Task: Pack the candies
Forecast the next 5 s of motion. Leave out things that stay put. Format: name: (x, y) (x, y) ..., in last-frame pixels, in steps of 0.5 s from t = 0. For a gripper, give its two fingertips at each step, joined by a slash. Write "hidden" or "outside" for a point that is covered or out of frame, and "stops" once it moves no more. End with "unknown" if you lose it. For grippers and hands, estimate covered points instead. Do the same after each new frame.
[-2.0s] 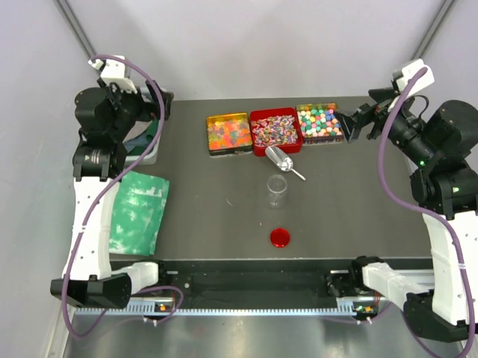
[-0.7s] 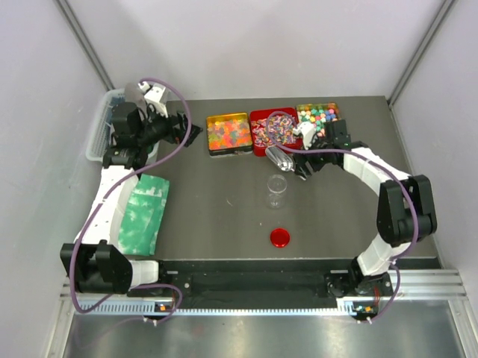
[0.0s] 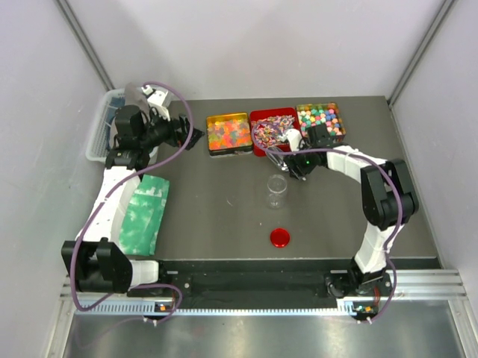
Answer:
metal scoop: (283, 161) (282, 160) (287, 142) (269, 137) (263, 147) (261, 148) (261, 150) (267, 157) (265, 155) (263, 152) (262, 152)
robot's left gripper: (185, 124)/(204, 132) (185, 124)/(205, 132) (194, 125)/(211, 132) (235, 111)/(245, 120) (250, 128)/(259, 136) (254, 135)/(257, 137) (257, 142)/(258, 142) (262, 148)/(262, 148) (262, 146)/(262, 146) stops
robot's right gripper: (290, 175)/(299, 166) (291, 171)/(291, 171) (298, 157)/(299, 157) (287, 146)/(287, 145) (284, 152)/(284, 151) (283, 149)/(283, 148) (279, 162)/(285, 145) (285, 168)/(292, 148) (282, 165)/(285, 156) (281, 161)/(285, 150) (282, 157)/(284, 151)

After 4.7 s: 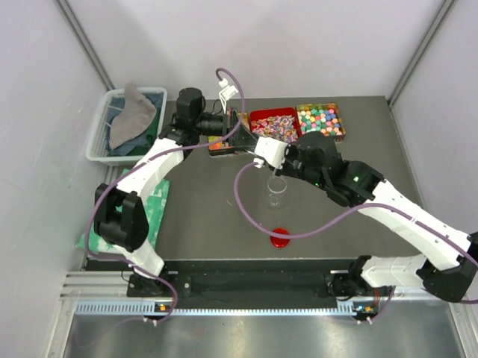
metal scoop: (262, 152) (262, 151) (261, 151) (260, 151) (260, 147) (267, 139) (269, 134) (267, 131) (264, 135) (261, 139) (259, 142)
robot's left gripper: (261, 144)/(261, 144) (260, 144)/(260, 144) (259, 145)/(260, 146) (258, 142)/(262, 147) (226, 112)/(234, 115) (208, 140)/(226, 140) (201, 133)/(220, 133) (201, 132)/(213, 132) (207, 127)/(212, 127) (208, 131)/(212, 131) (206, 131)/(214, 131)
robot's right gripper: (282, 157)/(284, 150) (283, 153)/(283, 153) (281, 155)/(281, 154) (276, 153)/(276, 152) (278, 154)/(278, 154) (290, 142)/(291, 141) (290, 141)/(290, 140) (289, 137)/(289, 137) (286, 143)/(286, 142) (282, 147)/(282, 146) (279, 149)/(280, 148)

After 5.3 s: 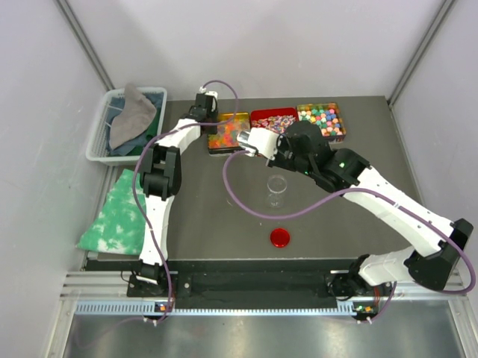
metal scoop: (258, 143) (255, 146) (251, 151) (249, 155) (247, 158) (246, 159) (245, 160) (240, 166) (236, 166) stops
gold tin of gummy candies: (229, 133) (227, 134) (226, 138) (226, 146) (224, 153) (223, 158) (223, 165) (220, 174) (217, 173) stops
robot's left gripper: (207, 130)/(213, 131) (207, 130)/(207, 130) (204, 132)/(204, 132) (206, 129)/(206, 129) (211, 136)/(211, 136) (215, 136)/(215, 136) (216, 141)/(216, 141) (214, 148)/(214, 148) (213, 149)/(213, 149) (208, 149)/(208, 149) (208, 150)/(208, 150)
robot's right gripper: (279, 150)/(279, 149) (276, 152)/(276, 151) (272, 154)/(273, 153) (272, 154)/(272, 153) (267, 148)/(267, 147) (263, 147)/(263, 146) (262, 149)/(261, 149) (256, 159)/(256, 159) (254, 163)/(254, 163) stops

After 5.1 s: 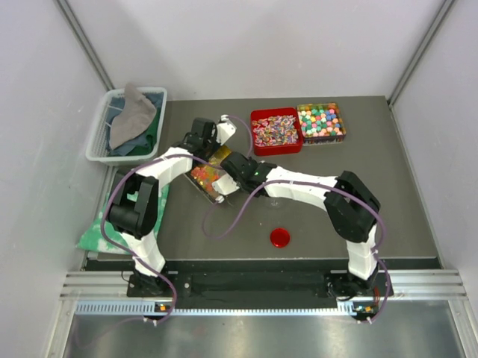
metal scoop: (234, 166) (228, 161) (234, 167) (239, 165) (242, 165) (244, 167) (238, 168) (227, 168) stops
gold tin of gummy candies: (214, 173) (214, 173) (220, 174) (223, 173) (224, 172) (224, 172) (220, 170) (217, 170) (217, 171) (220, 172) (222, 173)
robot's left gripper: (207, 150)/(207, 150) (209, 149)/(209, 149) (214, 152)/(214, 152) (217, 151)/(217, 151) (217, 148)/(217, 148) (217, 146)/(217, 146) (215, 146)/(215, 146) (210, 147)/(210, 147) (208, 149)/(208, 149) (208, 152)/(208, 152) (208, 154)/(208, 154)
robot's right gripper: (253, 164)/(252, 163) (245, 157)/(245, 156) (247, 163)/(246, 163) (251, 159)/(251, 159) (263, 155)/(262, 154) (260, 159)/(260, 158) (252, 164)/(251, 163) (244, 165)/(244, 165) (241, 170)/(241, 170) stops

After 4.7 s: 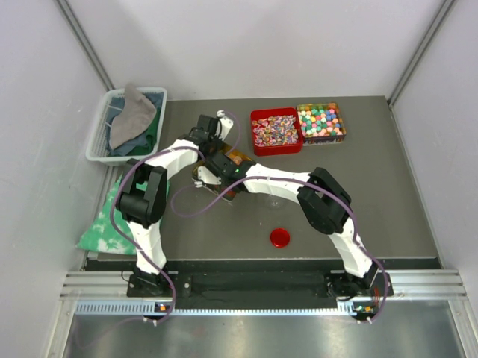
metal scoop: (223, 169) (223, 169) (224, 169) (225, 169) (228, 154) (239, 143) (274, 165) (288, 178) (290, 178) (293, 178) (296, 179)
robot's left gripper: (209, 153)/(209, 153) (207, 156)/(208, 157) (195, 150)/(208, 155) (193, 133)/(214, 139) (169, 117)/(192, 119) (172, 126)/(194, 127) (198, 138)/(218, 144) (201, 142)/(220, 150) stops
robot's right gripper: (242, 173)/(242, 172) (243, 170)/(243, 170) (244, 167)/(244, 167) (247, 170)/(247, 169) (244, 164)/(244, 163) (247, 150)/(247, 149) (301, 169)/(301, 168) (315, 185)/(315, 185) (321, 174)/(321, 174) (320, 172)/(320, 171) (318, 170)/(318, 169)

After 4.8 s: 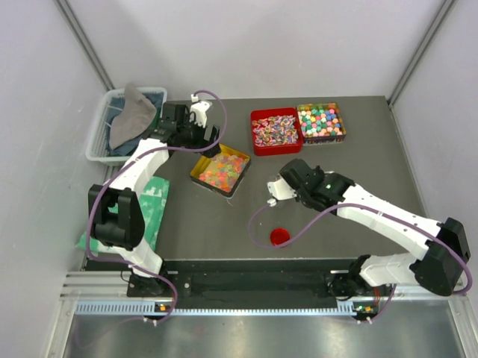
metal scoop: (296, 179) (296, 178) (296, 178) (296, 177) (287, 166) (270, 158) (264, 156) (261, 155) (261, 154) stops
robot's left gripper: (201, 142)/(220, 151) (201, 142)/(220, 151) (201, 143)/(220, 151) (201, 143)/(220, 151) (210, 145)/(227, 154) (231, 144)/(241, 153) (239, 150)/(250, 159) (239, 150)/(250, 158) (240, 152)/(251, 159) (221, 138)/(234, 143) (196, 151)/(215, 156)
robot's right gripper: (318, 171)/(318, 171) (318, 168)/(318, 168) (318, 167)/(317, 167) (318, 167)/(318, 166) (308, 154)/(308, 153) (293, 158)/(293, 157) (284, 156)/(284, 156) (278, 160)/(278, 159) (277, 162)/(278, 161) (276, 156)/(276, 155) (276, 151)/(276, 151)

